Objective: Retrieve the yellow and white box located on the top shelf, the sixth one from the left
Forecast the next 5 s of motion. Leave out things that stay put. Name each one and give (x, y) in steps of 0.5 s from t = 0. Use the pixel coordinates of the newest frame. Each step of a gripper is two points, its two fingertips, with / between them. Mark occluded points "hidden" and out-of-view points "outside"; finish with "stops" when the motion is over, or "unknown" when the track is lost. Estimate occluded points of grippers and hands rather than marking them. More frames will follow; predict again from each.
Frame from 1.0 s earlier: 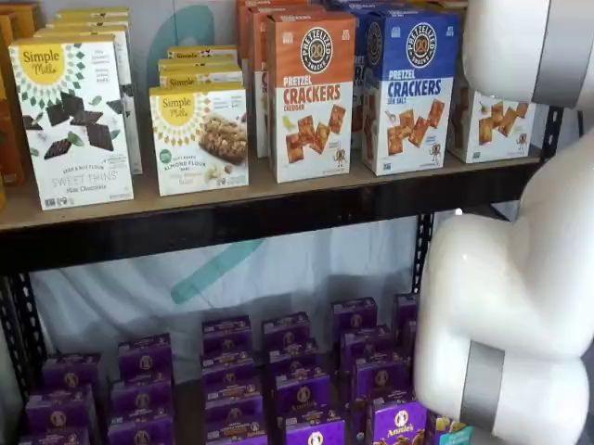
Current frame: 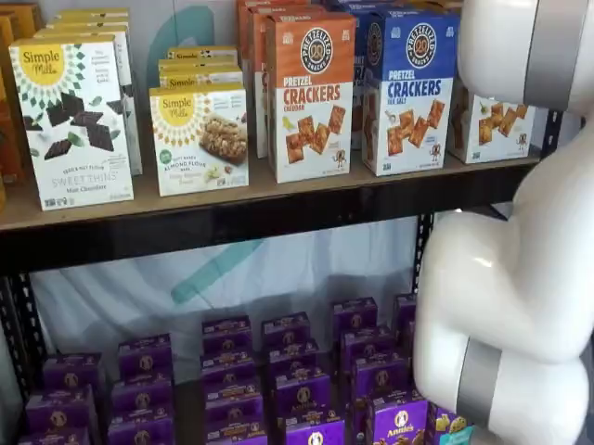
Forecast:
robot gripper: (486, 74)/(559, 70) (481, 70)/(553, 67) (477, 67)/(548, 63) (476, 65)/(546, 61) stops

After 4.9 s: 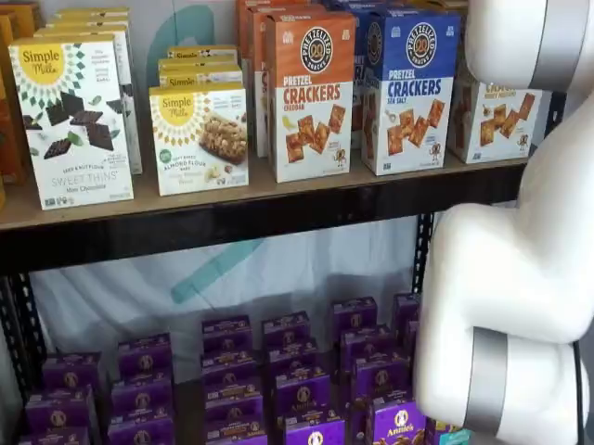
yellow and white pretzel cracker box: (498, 83) (499, 84) (499, 84) (499, 84) (499, 84) (501, 84) (508, 83) (523, 94) (526, 117) (510, 139) (497, 156)
robot gripper: (479, 65)/(542, 61) (479, 65)/(542, 61) (479, 65)/(542, 61) (479, 65)/(542, 61) (479, 65)/(542, 61) (480, 64)/(543, 61) (487, 63)/(552, 60) (499, 72)/(568, 68) (502, 93)/(575, 89) (502, 113)/(565, 109) (501, 130)/(557, 125)

